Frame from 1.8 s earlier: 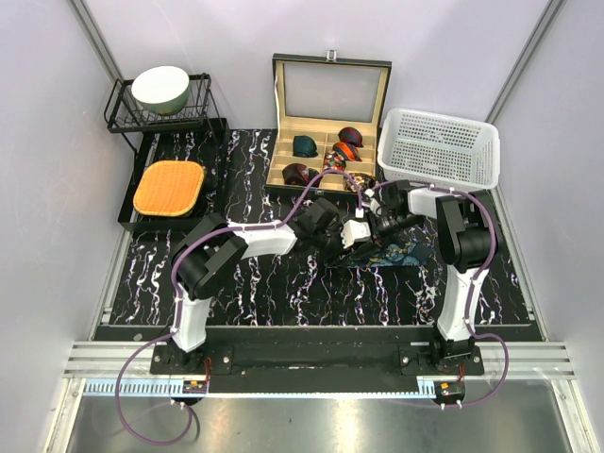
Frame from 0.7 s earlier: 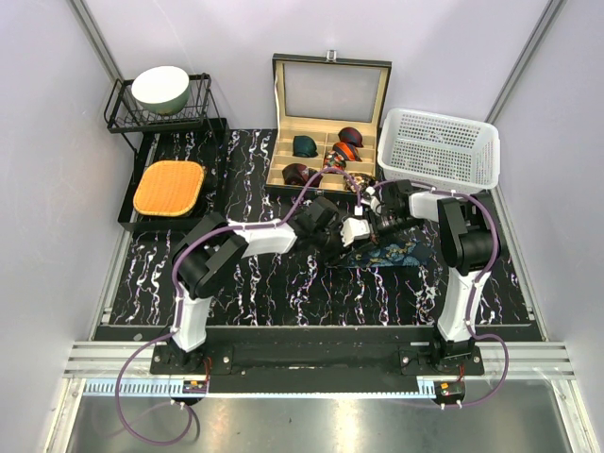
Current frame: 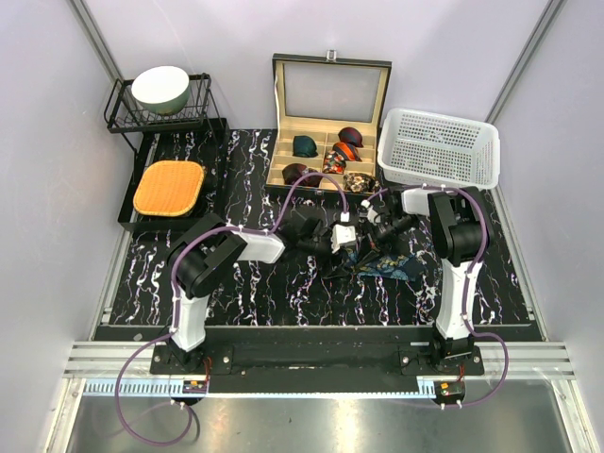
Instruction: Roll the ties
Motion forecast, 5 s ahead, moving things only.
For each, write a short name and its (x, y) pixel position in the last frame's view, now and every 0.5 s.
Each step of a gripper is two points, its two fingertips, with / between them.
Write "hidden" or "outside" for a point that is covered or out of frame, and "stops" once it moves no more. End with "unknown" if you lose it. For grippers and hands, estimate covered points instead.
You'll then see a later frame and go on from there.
blue floral patterned tie: (381, 264) (382, 264) (381, 262) (380, 260) (380, 265) (379, 268) (376, 269) (376, 268) (376, 268) (372, 272) (369, 269)

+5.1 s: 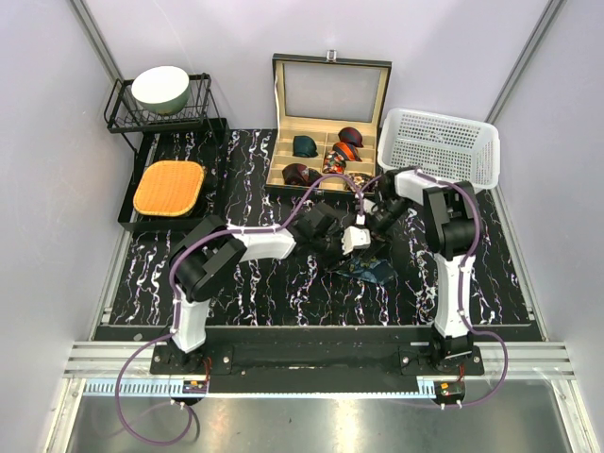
blue floral patterned tie: (368, 268) (374, 263) (372, 261) (368, 258) (361, 257) stops
left gripper: (346, 269)/(360, 254) (357, 268)/(369, 253) (355, 265)/(368, 250) (349, 268)/(361, 247) (337, 270)/(346, 243) (333, 270)/(340, 243) (340, 274)/(347, 246) (343, 270)/(353, 248) (346, 266)/(358, 249) stops

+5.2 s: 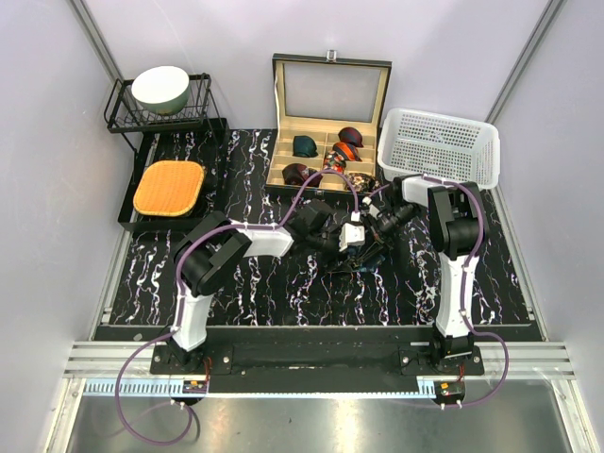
blue floral patterned tie: (358, 259) (355, 260) (353, 259) (351, 256) (354, 258) (354, 259) (354, 259) (354, 258) (348, 255) stops
left gripper: (346, 271)/(357, 251) (345, 274)/(355, 252) (344, 273)/(353, 251) (343, 265)/(355, 248) (349, 266)/(360, 254) (350, 267)/(361, 254) (350, 266)/(361, 253) (350, 265)/(361, 252) (323, 265)/(332, 243) (323, 265)/(332, 242) (335, 264)/(344, 245)
right gripper: (358, 265)/(354, 258) (358, 267)/(354, 260) (358, 268)/(354, 260) (361, 265)/(357, 258) (385, 254)/(375, 235) (371, 258)/(366, 245) (369, 259)/(364, 245) (362, 257)/(359, 249) (358, 254)/(356, 248) (356, 251)/(354, 247) (354, 249)/(353, 244)

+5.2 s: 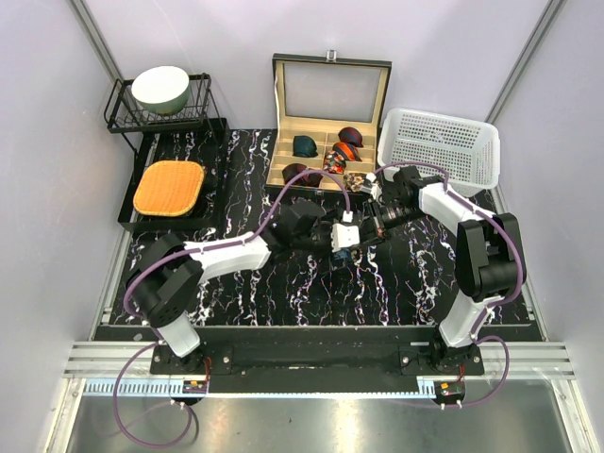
blue floral patterned tie: (344, 253) (347, 235) (350, 214) (345, 203) (341, 196) (341, 193) (341, 193) (341, 192) (341, 192) (334, 195) (334, 192)
left gripper: (340, 263)/(348, 245) (306, 246)/(319, 229) (266, 217)/(284, 203) (273, 180)/(287, 168) (293, 162)/(300, 150) (300, 167)/(304, 156) (303, 177)/(305, 167) (307, 187)/(306, 178) (312, 197)/(309, 188) (330, 200)/(328, 194) (336, 199)/(333, 192)
right gripper: (354, 248)/(352, 243) (357, 233)/(355, 229) (360, 215)/(359, 211) (357, 206)/(356, 201) (353, 199)/(352, 195) (353, 197)/(352, 192) (353, 196)/(352, 192) (354, 196)/(353, 191) (353, 196)/(352, 191) (344, 199)/(343, 195) (342, 196)/(341, 192)

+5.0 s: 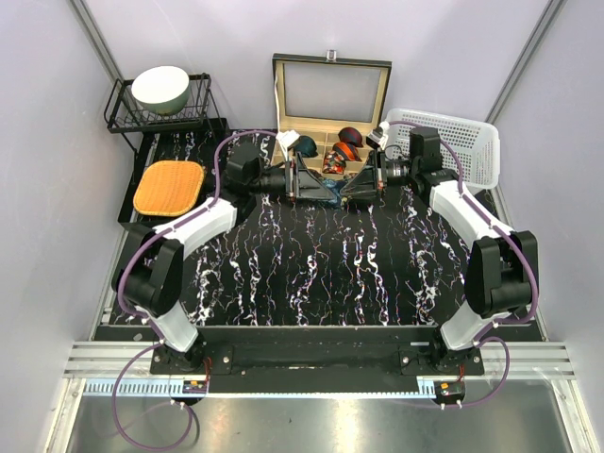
blue floral patterned tie: (334, 192) (332, 192) (329, 189) (318, 173) (307, 157) (304, 158) (301, 163) (296, 165) stops
left gripper: (336, 199)/(333, 192) (335, 196)/(333, 192) (333, 193)/(331, 188) (323, 177)/(322, 170) (313, 160)/(312, 152) (310, 160)/(309, 152) (305, 166)/(306, 159) (299, 170)/(302, 161) (295, 171)/(300, 163) (293, 171)/(300, 164) (292, 167)/(301, 162)
right gripper: (342, 196)/(341, 192) (340, 195)/(339, 191) (342, 194)/(342, 189) (356, 189)/(361, 182) (370, 183)/(379, 174) (374, 190)/(387, 180) stops

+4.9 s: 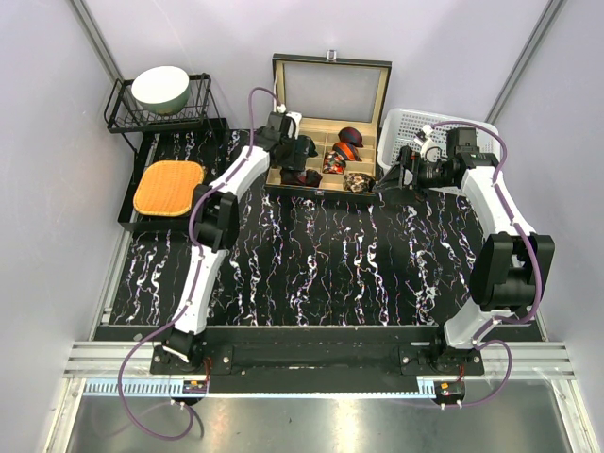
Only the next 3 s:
left gripper: (293, 170)/(302, 165) (291, 157)/(299, 150) (289, 155)/(294, 150) (290, 158)/(296, 154) (293, 146)/(302, 122) (258, 161)/(266, 126) (243, 233)/(252, 199)
right gripper: (374, 190)/(387, 180) (374, 190)/(387, 180) (374, 190)/(387, 180) (373, 190)/(386, 180) (376, 180)/(395, 184) (399, 172)/(421, 181) (397, 230)/(417, 234)

